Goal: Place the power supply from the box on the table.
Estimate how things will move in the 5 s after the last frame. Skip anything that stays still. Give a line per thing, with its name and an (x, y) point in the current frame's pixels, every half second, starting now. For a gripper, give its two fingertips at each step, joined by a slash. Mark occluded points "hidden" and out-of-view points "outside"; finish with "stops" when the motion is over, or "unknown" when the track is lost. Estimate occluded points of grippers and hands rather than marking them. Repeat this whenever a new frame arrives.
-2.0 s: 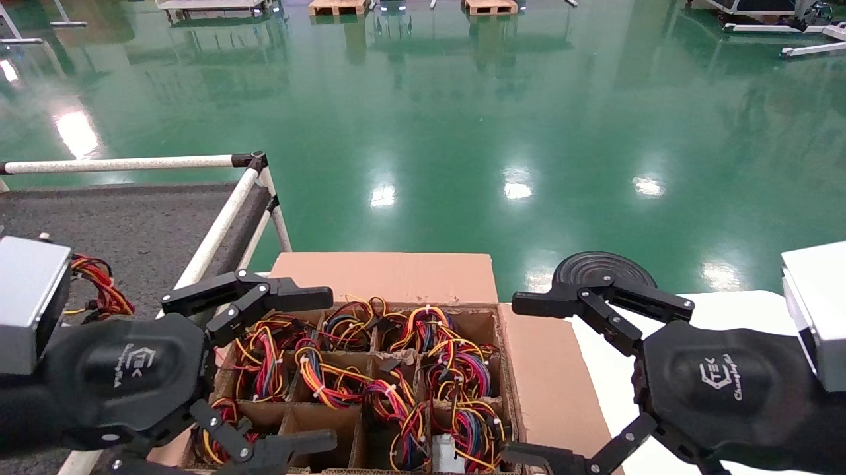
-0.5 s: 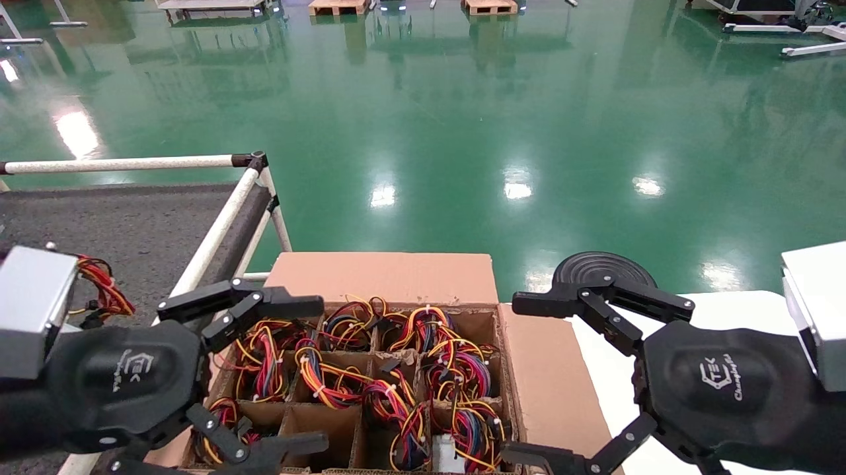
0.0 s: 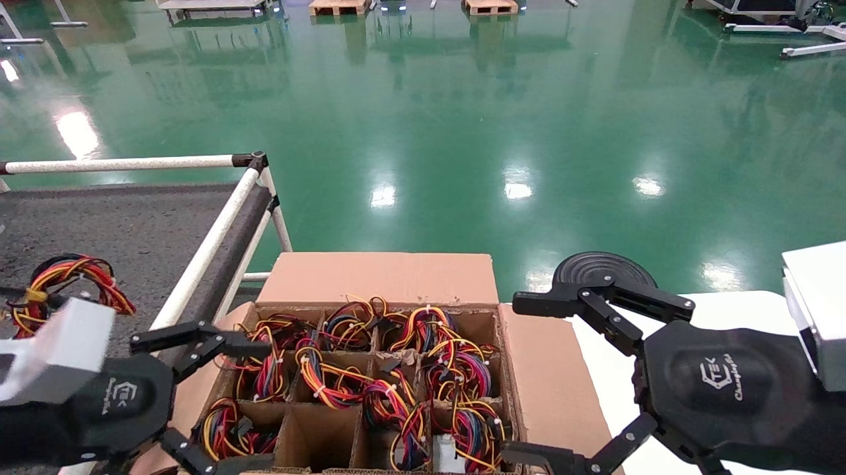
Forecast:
left gripper: (271, 350)/(274, 460) (230, 368)/(230, 463) (219, 322)/(215, 409) (239, 296)/(237, 381) (264, 289)/(263, 373) (288, 295)/(284, 381) (299, 314)/(293, 400) (306, 326)/(302, 410) (309, 331)/(306, 415) (311, 334)/(309, 419) (315, 336)/(313, 420)
right gripper: (513, 303)/(502, 451) (506, 309)/(496, 441) (492, 327)/(484, 409) (485, 351)/(481, 380) (484, 360)/(482, 371) stops

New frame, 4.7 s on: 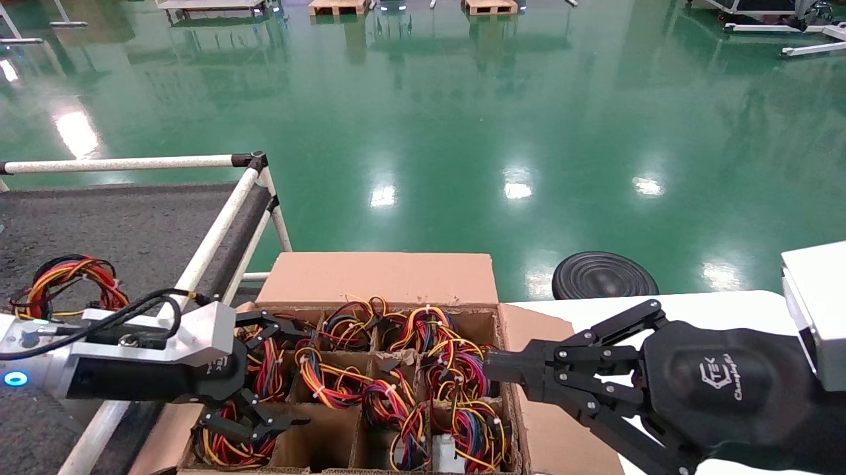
gray power supply with colored cables: (332, 380) (332, 381) (332, 382) (332, 382) (332, 382) (331, 379) (332, 358) (331, 331) (316, 299) (291, 264) (250, 242)
left gripper: (312, 335)/(311, 421) (317, 337)/(315, 419) (320, 344)/(318, 415) (322, 358)/(320, 407) (323, 373)/(322, 399) (319, 371)/(317, 388) (319, 322)/(316, 338) (323, 252)/(320, 267) (299, 181)/(295, 198) (256, 110)/(252, 127) (199, 107)/(195, 123)

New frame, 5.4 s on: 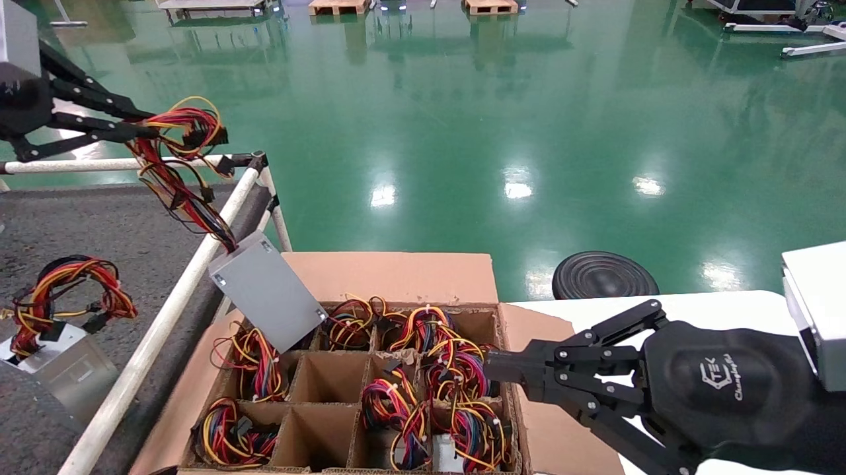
gray power supply with colored cables: (238, 247) (215, 199) (143, 158) (92, 164) (46, 185) (31, 223) (33, 251) (43, 262) (49, 267) stops
left gripper: (164, 119)/(159, 133) (149, 66)/(145, 80) (119, 8)/(115, 24) outside outside outside outside outside (19, 174)/(23, 189) (22, 185)/(26, 200) (12, 189)/(16, 205)

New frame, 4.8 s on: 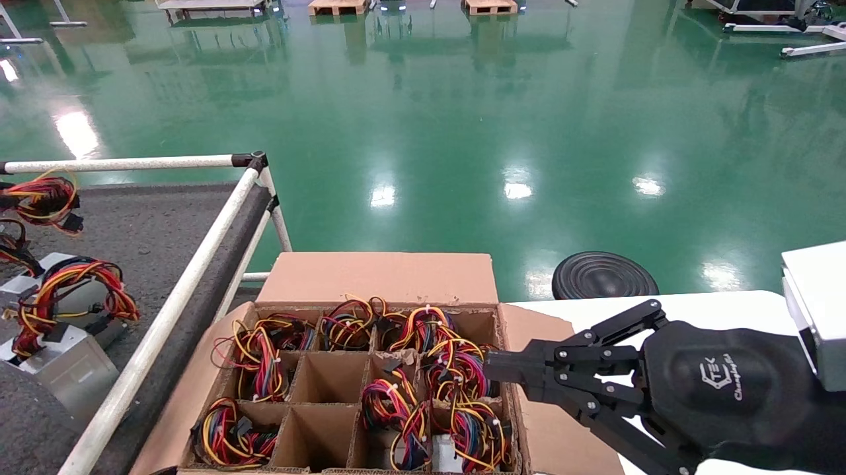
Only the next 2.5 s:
gray power supply with colored cables: (49, 269) (49, 272) (53, 280) (66, 289) (114, 303) (137, 319)
left gripper: (16, 186)/(20, 202) (5, 193)/(9, 210) outside outside (8, 140)/(25, 228) (29, 90)/(50, 181)

